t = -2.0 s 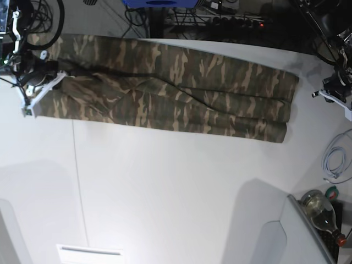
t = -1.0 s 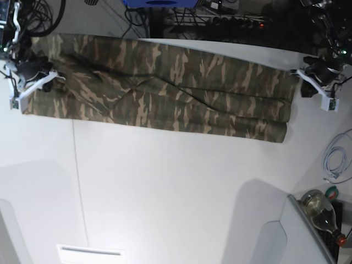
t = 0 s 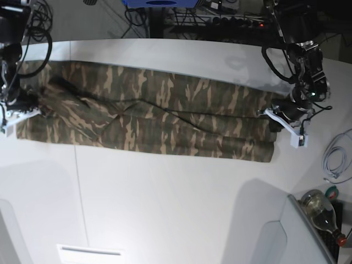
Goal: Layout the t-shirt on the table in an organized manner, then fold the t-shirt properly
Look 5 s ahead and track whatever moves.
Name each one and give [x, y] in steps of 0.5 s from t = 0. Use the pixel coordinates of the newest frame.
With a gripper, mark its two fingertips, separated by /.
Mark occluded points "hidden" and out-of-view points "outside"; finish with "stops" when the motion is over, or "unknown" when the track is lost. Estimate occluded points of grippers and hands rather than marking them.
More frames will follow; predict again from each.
camouflage t-shirt: [143, 111] [143, 111] [143, 111] [143, 111] [164, 114] [157, 112] [141, 111] stops
robot's left gripper: [274, 130]/[274, 130] [311, 119]/[305, 120] [299, 129]/[280, 136] [276, 132]/[265, 135] [295, 145]/[293, 145] [250, 146]/[248, 145] [186, 134]/[184, 133] [176, 129]/[174, 128] stops
robot's right gripper: [31, 117]/[31, 117] [35, 116]/[34, 115] [37, 110]/[36, 110] [37, 109]/[36, 109] [37, 109]/[36, 108] [36, 109]/[35, 109] stops

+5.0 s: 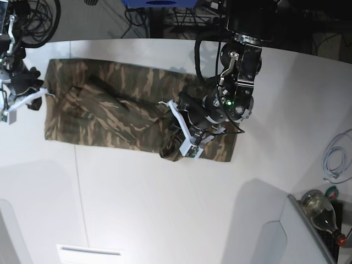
camouflage t-shirt: [140, 110] [140, 110] [140, 110] [140, 110] [140, 110] [140, 110] [139, 114] [137, 119] [142, 121] stops
robot's left gripper: [174, 130]/[172, 129] [169, 127]/[154, 118] [177, 137]/[158, 127] [265, 135]/[265, 135] [270, 123]/[270, 123] [235, 123]/[235, 123] [214, 120]/[214, 120] [191, 121]/[191, 121] [183, 124]/[183, 124] [183, 121]/[183, 121] [186, 119]/[186, 119]
robot's right gripper: [36, 112]/[35, 111] [35, 112]/[35, 111] [35, 115]/[34, 115] [44, 124]/[34, 117] [56, 111]/[43, 99] [75, 105]/[67, 99] [70, 126]/[69, 126] [94, 140]/[93, 140] [137, 133]/[136, 133] [150, 126]/[148, 126] [158, 127]/[142, 127]

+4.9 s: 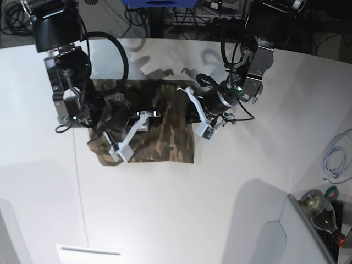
robot's left gripper: [185, 121]/[185, 121] [249, 117]/[249, 117] [279, 102]/[279, 102] [281, 104]/[281, 104] [280, 101]/[280, 101] [280, 103]/[280, 103] [280, 103]/[280, 103] [294, 96]/[294, 96] [297, 96]/[297, 96] [296, 95]/[296, 95] [278, 102]/[278, 102]
robot's right gripper: [158, 126]/[145, 126] [167, 125]/[150, 128] [192, 118]/[175, 125] [223, 132]/[206, 145] [131, 139]/[130, 139] [161, 156]/[161, 156] [167, 181]/[166, 181] [162, 115]/[142, 124] [186, 85]/[167, 101] [179, 92]/[175, 96] [188, 92]/[181, 98]

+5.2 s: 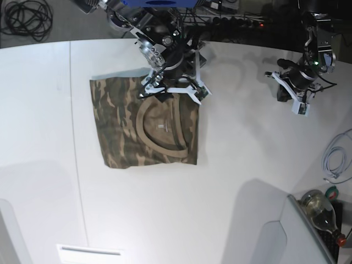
robot's left gripper: [280, 100]/[280, 100] [279, 101]/[279, 101] [279, 101]/[279, 101] [280, 101]/[280, 101] [257, 106]/[257, 106] [199, 120]/[199, 120] [198, 118]/[198, 118] [198, 116]/[198, 116] [223, 106]/[223, 106] [239, 136]/[239, 136] [219, 149]/[194, 140]
robot's right gripper: [193, 83]/[174, 98] [178, 89]/[175, 92] [184, 90]/[180, 93] [176, 80]/[161, 94] [165, 93]/[164, 94] [173, 101]/[171, 102] [189, 117]/[187, 118] [194, 110]/[193, 111] [206, 98]/[189, 112] [188, 122]/[164, 137] [141, 129]/[116, 138]

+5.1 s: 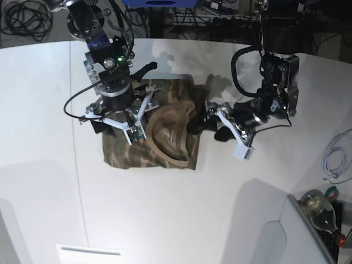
camouflage t-shirt: [152, 123] [152, 123] [154, 121] [160, 112] [162, 105] [147, 102] [147, 110] stops
robot's left gripper: [216, 141]/[191, 134] [198, 127]/[175, 121] [181, 125]/[176, 123] [194, 130]/[192, 128] [168, 134]/[167, 131] [150, 135]/[150, 131] [149, 149]/[149, 140] [150, 183]/[147, 153] [169, 139]/[169, 139] [169, 90]/[169, 90] [175, 96]/[174, 96]
robot's right gripper: [142, 128]/[117, 138] [140, 126]/[114, 136] [107, 126]/[81, 131] [81, 129]/[56, 131] [82, 129]/[56, 129] [82, 126]/[57, 126] [82, 126]/[57, 126] [82, 127]/[56, 127] [98, 121]/[96, 121] [113, 97]/[111, 97] [107, 95]/[104, 96]

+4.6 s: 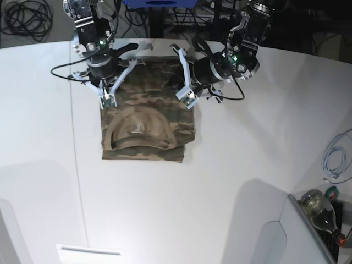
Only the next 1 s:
robot's left gripper: [170, 86]/[170, 86] [188, 106]/[187, 106] [215, 27]/[215, 27]
robot's right gripper: [114, 93]/[112, 93] [89, 107]/[86, 107] [46, 50]/[44, 51]

